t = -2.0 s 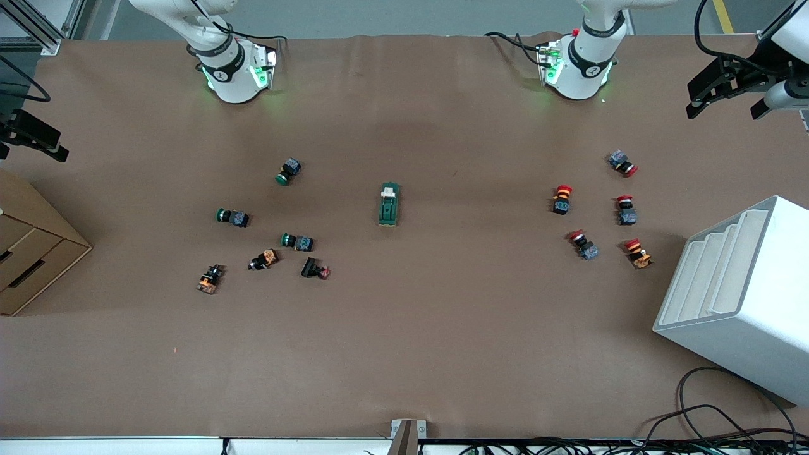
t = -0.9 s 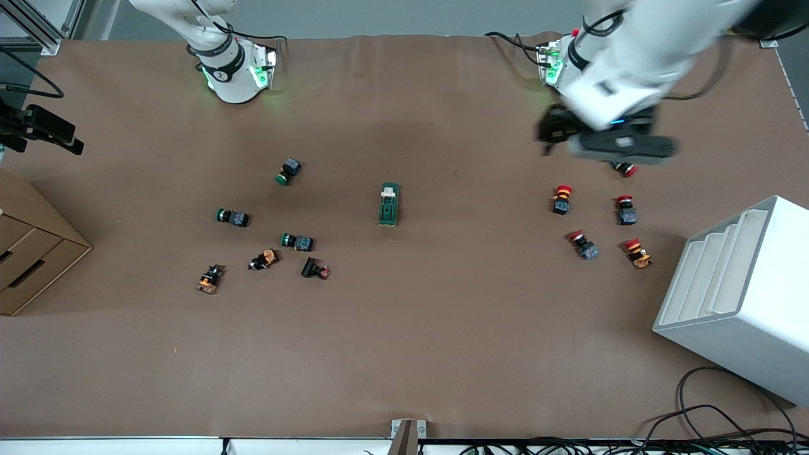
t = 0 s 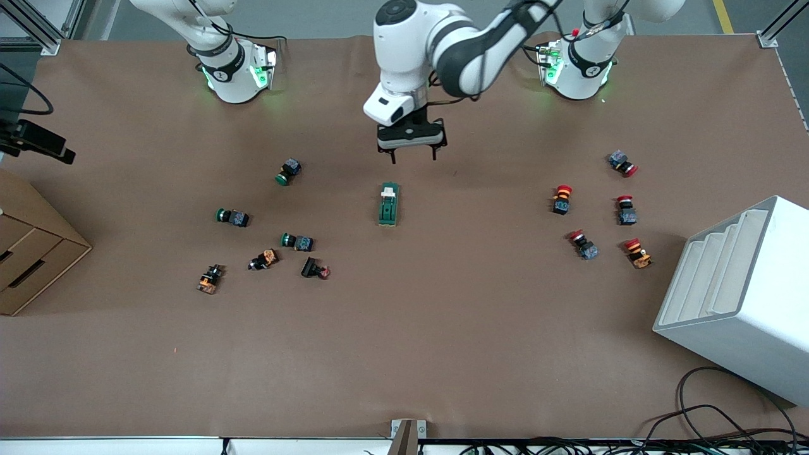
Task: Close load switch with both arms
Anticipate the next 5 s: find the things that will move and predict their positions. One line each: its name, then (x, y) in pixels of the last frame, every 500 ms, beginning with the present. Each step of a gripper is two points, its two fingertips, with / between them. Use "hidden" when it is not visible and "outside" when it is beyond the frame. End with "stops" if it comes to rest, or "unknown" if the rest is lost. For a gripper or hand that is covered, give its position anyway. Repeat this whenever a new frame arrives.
robot's left gripper: (395, 161)/(432, 157) (377, 166)/(410, 162) (380, 173)/(410, 171) (378, 175)/(408, 174) (384, 178)/(414, 176) (381, 181)/(411, 182) stops
robot's right gripper: (21, 152)/(72, 159) (74, 184)/(121, 193) (166, 180)/(204, 204) (266, 190)/(289, 223) (343, 188)/(358, 221) (371, 187)/(385, 216) (379, 185)/(395, 210) (383, 186)/(400, 210) (387, 190)/(404, 213) (388, 191)/(404, 215) (383, 216)/(399, 241)

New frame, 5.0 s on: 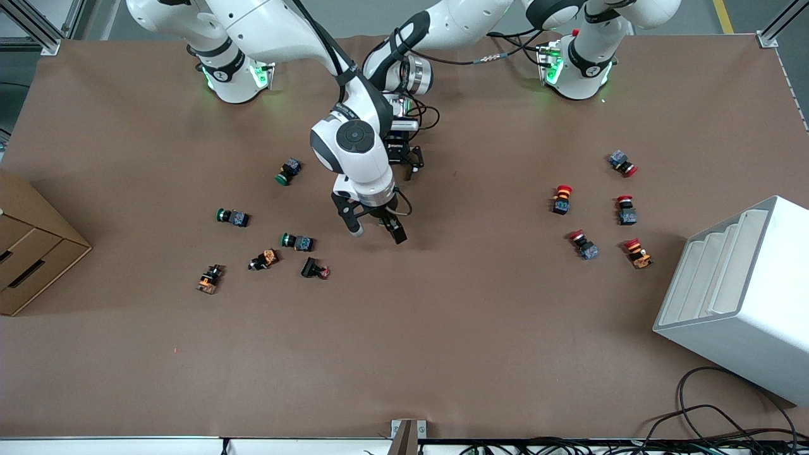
robot's left gripper: (380, 182)/(409, 183) (378, 186)/(408, 187) (377, 190)/(407, 190) (377, 190)/(407, 190) (376, 192)/(406, 191) (370, 195)/(401, 189) (364, 191)/(396, 180) (370, 199)/(407, 186) (421, 216)/(462, 198) (531, 226)/(580, 209) (627, 215)/(682, 209)
robot's right gripper: (383, 216)/(399, 241) (384, 218)/(400, 243) (384, 219)/(400, 244) (373, 231)/(391, 256) (299, 260)/(328, 281) (190, 251)/(231, 258) (69, 236)/(117, 232) (27, 218)/(79, 214) (29, 191)/(81, 186) (8, 165)/(64, 163) (12, 144)/(70, 141)

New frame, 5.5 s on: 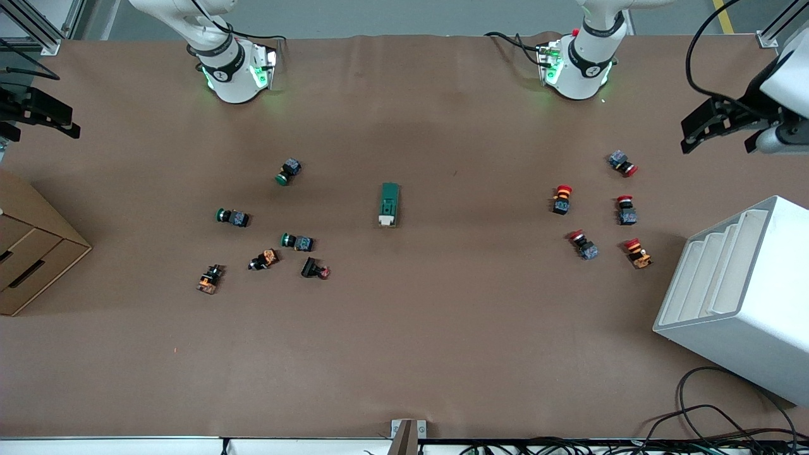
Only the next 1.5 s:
robot's left gripper: (687, 148)/(746, 147) (688, 125)/(745, 124) (677, 131)/(734, 131) (672, 129)/(729, 130)

